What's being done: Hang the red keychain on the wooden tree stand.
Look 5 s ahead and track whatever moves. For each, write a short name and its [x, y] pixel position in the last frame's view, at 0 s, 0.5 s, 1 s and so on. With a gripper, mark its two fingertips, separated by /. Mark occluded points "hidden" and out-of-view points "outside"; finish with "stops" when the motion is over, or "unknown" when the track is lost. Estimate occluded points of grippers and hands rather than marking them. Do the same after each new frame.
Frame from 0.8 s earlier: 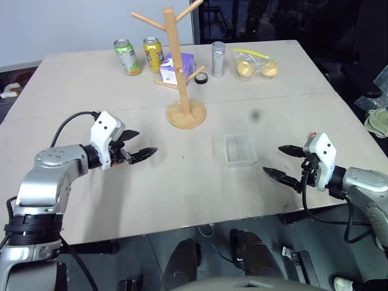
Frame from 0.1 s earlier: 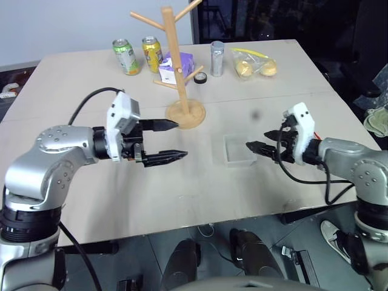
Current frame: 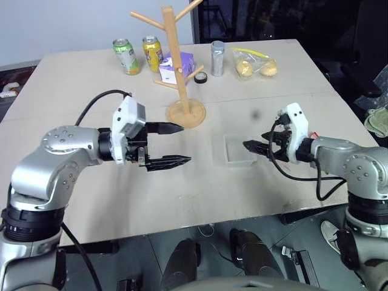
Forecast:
clear plastic container: [240, 149] [239, 151] [242, 151] [265, 112] stops
red keychain with key: [319, 152] [319, 152] [319, 152] [319, 152] [319, 152] [319, 152] [318, 151] [318, 151] [317, 150] [314, 151] [287, 137]
left gripper: [184, 129]/[192, 158] [188, 129]/[195, 159] [191, 130]/[199, 159] [199, 104]/[210, 132] [199, 99]/[212, 126] [206, 109]/[217, 137] [213, 115]/[222, 145] [221, 119]/[228, 151] [228, 123]/[233, 157] [229, 122]/[234, 156] [209, 111]/[221, 139]
right gripper: [261, 135]/[242, 143] [253, 143]/[243, 146] [250, 147]/[246, 145] [273, 109]/[272, 107] [273, 109]/[270, 107] [291, 109]/[285, 108] [303, 117]/[293, 116] [312, 130]/[297, 129] [321, 143]/[301, 142] [315, 147]/[306, 148] [287, 132]/[284, 134]

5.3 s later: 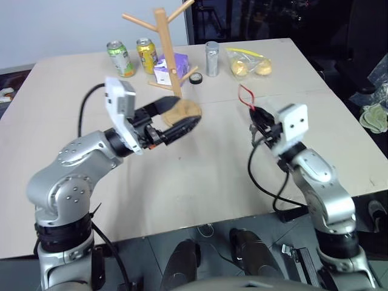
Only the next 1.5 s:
red keychain with key: [249, 114] [215, 95] [183, 83] [184, 87]
left gripper: [180, 98]/[201, 116] [153, 87]/[179, 101] [136, 81]/[166, 95] [136, 78]/[166, 92]
right gripper: [253, 107]/[249, 110] [218, 90]/[214, 94] [188, 81]/[184, 84] [187, 85]/[183, 89]

